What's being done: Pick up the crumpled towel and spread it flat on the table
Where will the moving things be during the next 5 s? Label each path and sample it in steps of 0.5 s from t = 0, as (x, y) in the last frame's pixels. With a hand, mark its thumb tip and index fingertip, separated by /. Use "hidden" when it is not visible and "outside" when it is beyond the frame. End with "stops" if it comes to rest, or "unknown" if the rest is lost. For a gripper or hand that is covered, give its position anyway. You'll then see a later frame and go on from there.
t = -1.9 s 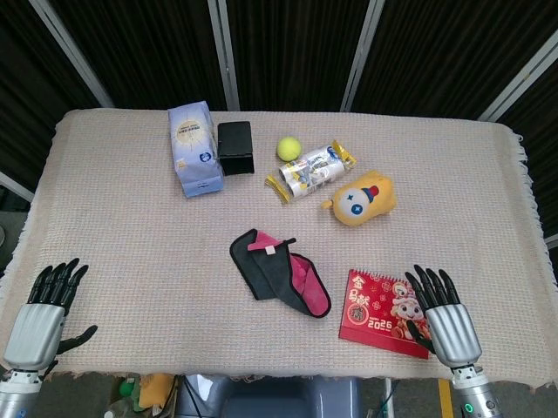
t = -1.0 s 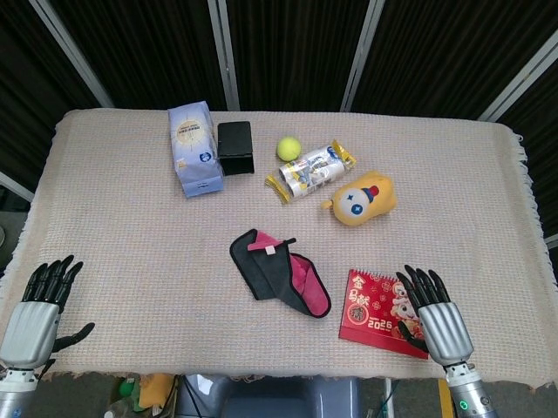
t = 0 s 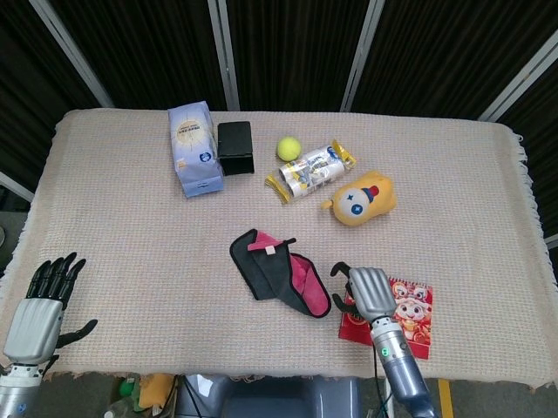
dark grey and pink towel: (279, 273) (279, 273) (279, 273) (279, 273) (279, 273) (279, 273) (284, 269) (300, 256) (294, 250) (289, 235) (285, 237)
left robot hand: (96, 320)/(85, 259) (98, 320)/(87, 259) (99, 320)/(91, 260) (100, 321)/(92, 260) (101, 320)/(92, 260) (101, 320)/(91, 260) (100, 319)/(91, 259) (101, 318)/(92, 258) (101, 316)/(92, 256) (101, 308)/(89, 248) (111, 279)/(95, 222)
right robot hand: (334, 295)/(331, 274) (324, 294)/(321, 269) (316, 293)/(315, 266) (311, 293)/(310, 268) (309, 291)/(311, 275) (310, 289)/(313, 278) (316, 278)/(318, 271) (322, 245)/(325, 238) (311, 227)/(314, 220) (297, 210)/(301, 203) (294, 211)/(298, 204)

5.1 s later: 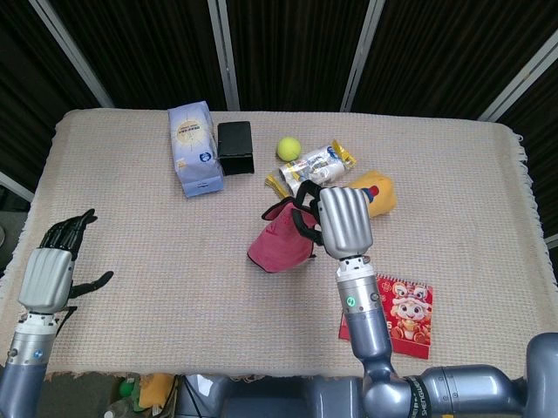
dark grey and pink towel: (284, 237) (282, 237) (277, 239) (250, 240) (250, 232) (249, 234) (252, 234) (253, 234) (250, 239) (251, 239) (258, 237)
left robot hand: (112, 273)/(96, 217) (135, 237)/(133, 187) (177, 222)/(180, 177) (190, 219)/(194, 174) (210, 228)/(215, 187) (228, 226)/(235, 186) (232, 219)/(238, 188) (234, 214)/(239, 184) (236, 215)/(244, 192) (237, 208)/(239, 199) (226, 198)/(226, 192)
right robot hand: (294, 211)/(297, 204) (289, 214)/(292, 207) (279, 217)/(282, 209) (249, 211)/(253, 203) (244, 207)/(248, 199) (242, 209)/(245, 202) (243, 211)/(246, 203) (245, 210)/(248, 203) (245, 213)/(248, 206) (250, 213)/(254, 205) (261, 213)/(263, 205)

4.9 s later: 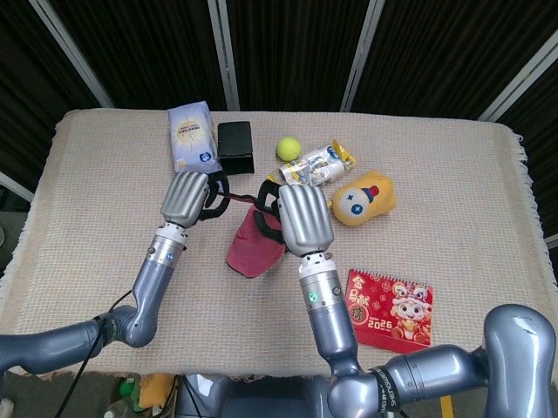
dark grey and pink towel: (256, 237) (262, 239) (265, 239) (270, 241) (277, 249) (280, 251) (290, 235) (297, 219) (296, 239) (293, 246) (288, 259)
left robot hand: (228, 199)/(227, 192) (221, 197)/(222, 189) (224, 201)/(225, 193) (225, 208)/(227, 200) (227, 220)/(228, 213) (228, 226)/(228, 219) (240, 209)/(241, 202) (257, 191)/(259, 183) (246, 226)/(246, 219) (243, 249)/(243, 242) (237, 275)/(235, 269)
right robot hand: (257, 212)/(260, 205) (275, 214)/(278, 206) (287, 217)/(290, 210) (299, 222)/(303, 215) (312, 230)/(316, 223) (320, 233)/(323, 226) (322, 212)/(327, 204) (321, 187)/(326, 180) (330, 223)/(334, 216) (332, 243)/(335, 236) (338, 270)/(341, 263)

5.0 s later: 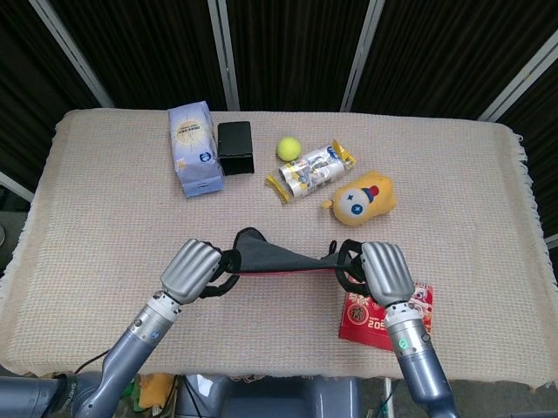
dark grey and pink towel: (288, 259) (290, 271) (291, 280) (291, 288) (290, 297) (288, 305) (283, 314) stops
left robot hand: (237, 275)/(235, 269) (240, 293)/(239, 286) (249, 313)/(248, 307) (246, 326)/(246, 319) (239, 339)/(238, 333) (230, 348)/(232, 341) (220, 362)/(243, 332) (218, 353)/(246, 312) (216, 335)/(240, 289) (221, 307)/(241, 269) (238, 294)/(260, 258)
right robot hand: (338, 270)/(341, 263) (346, 281)/(348, 274) (352, 293)/(354, 286) (350, 314)/(352, 307) (352, 332)/(352, 324) (357, 341)/(352, 327) (363, 353)/(352, 303) (371, 338)/(361, 286) (394, 312)/(391, 261) (413, 293)/(418, 242) (414, 289)/(422, 239)

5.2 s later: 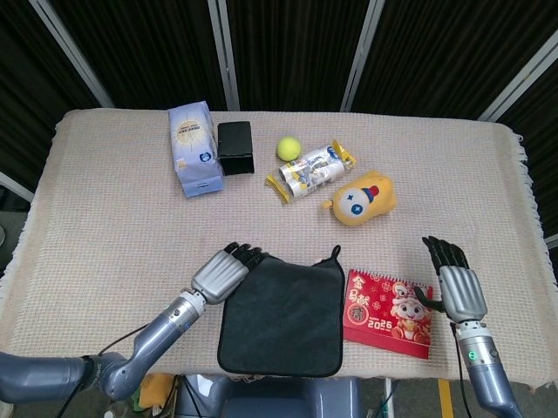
left robot hand: (245, 289)/(268, 254) (263, 283)/(289, 247) (243, 291)/(266, 258) (240, 288)/(262, 261) (227, 284)/(245, 254) (226, 276)/(247, 247) (197, 275)/(208, 219) (163, 283)/(162, 225) (152, 285)/(146, 227) stops
right robot hand: (415, 287)/(423, 238) (413, 286)/(419, 239) (404, 289)/(409, 239) (407, 288)/(412, 239) (405, 290)/(410, 241) (403, 291)/(407, 242) (394, 286)/(393, 238) (377, 270)/(371, 223) (363, 267)/(349, 232) (353, 276)/(330, 254) (345, 282)/(319, 263)

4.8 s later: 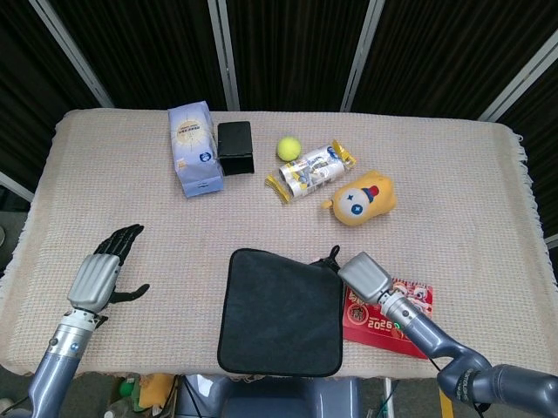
right robot hand: (345, 282)/(319, 262) (345, 283)/(318, 264) (350, 278)/(330, 258) (350, 278)/(331, 258) (343, 284)/(322, 263) (346, 279)/(328, 257) (353, 273)/(336, 253) (353, 271)/(337, 252) (345, 277)/(331, 256) (342, 277)/(329, 255) (348, 272)/(336, 250)

